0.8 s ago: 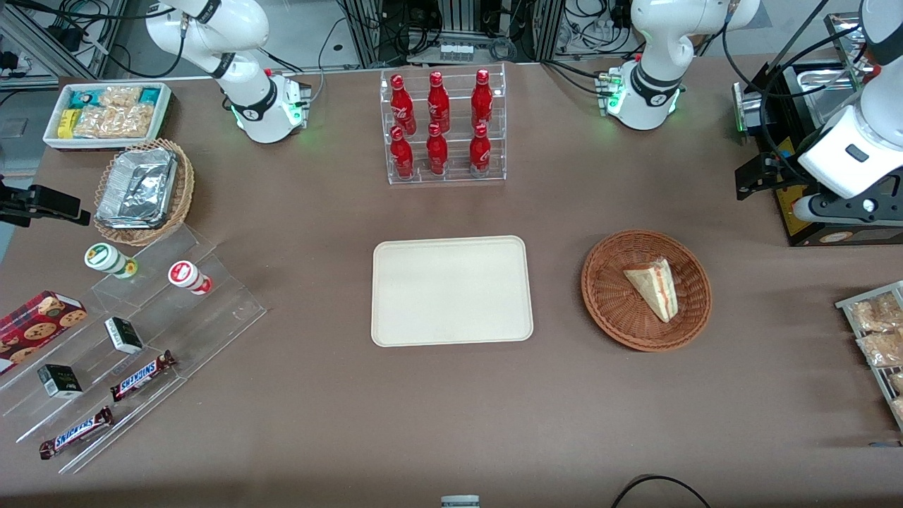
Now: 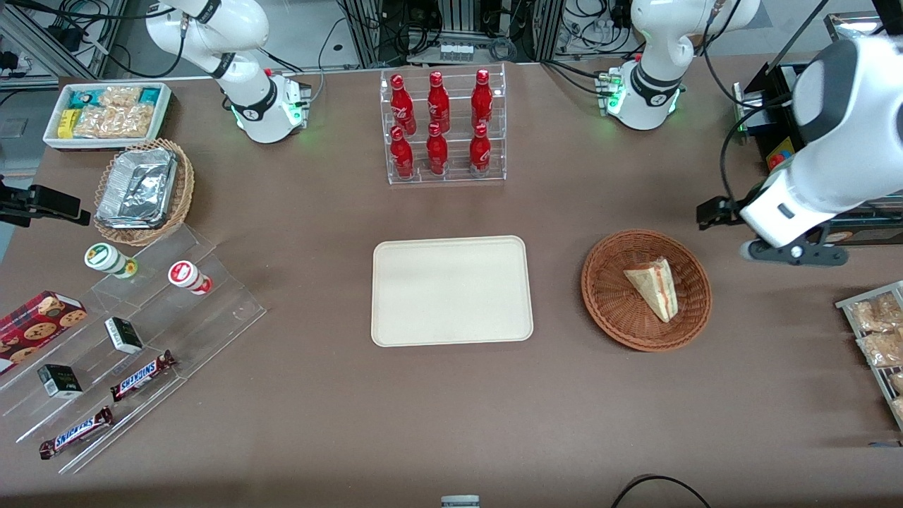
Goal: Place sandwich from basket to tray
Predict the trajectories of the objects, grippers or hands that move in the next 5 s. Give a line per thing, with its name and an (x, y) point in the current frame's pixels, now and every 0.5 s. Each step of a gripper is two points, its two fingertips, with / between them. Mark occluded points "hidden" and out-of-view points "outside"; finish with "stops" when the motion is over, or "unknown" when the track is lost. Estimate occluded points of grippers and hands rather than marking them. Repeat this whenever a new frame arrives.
triangular sandwich: (653, 288) (653, 288) (653, 288) (653, 288) (653, 288) (653, 288) (635, 290) (591, 293) (548, 297) (515, 298) (484, 298)
gripper: (703, 225)/(755, 229) (675, 251)/(721, 254) (665, 265)/(707, 259) (658, 277)/(688, 256) (650, 283)/(675, 259) (644, 284)/(665, 264) (655, 276)/(664, 270) (626, 277)/(632, 274) (547, 276)/(553, 275) (488, 272)/(494, 270) (454, 281)/(460, 279)

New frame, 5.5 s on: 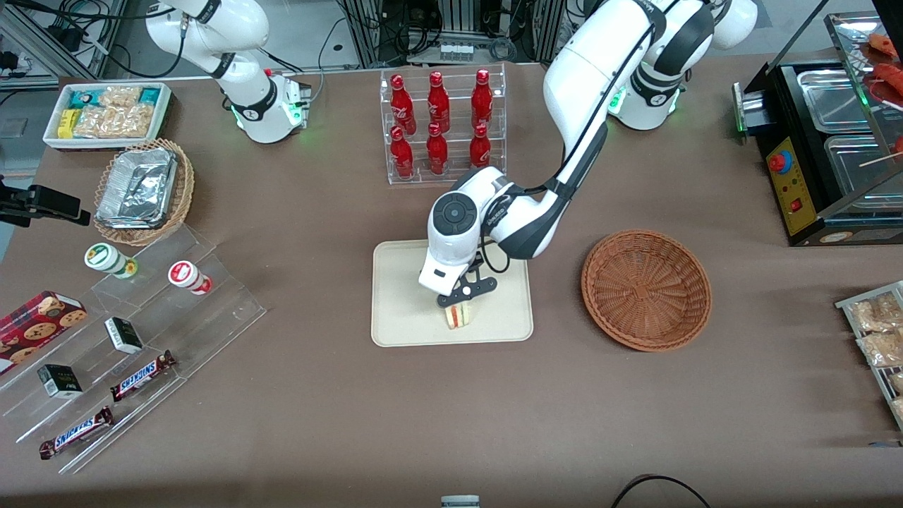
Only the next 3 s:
gripper: (445, 282)/(458, 278) (432, 284)/(469, 271) (452, 275)/(495, 264) (532, 296)/(576, 286) (598, 294)/(646, 287) (657, 270)/(709, 268) (697, 226)/(753, 229)

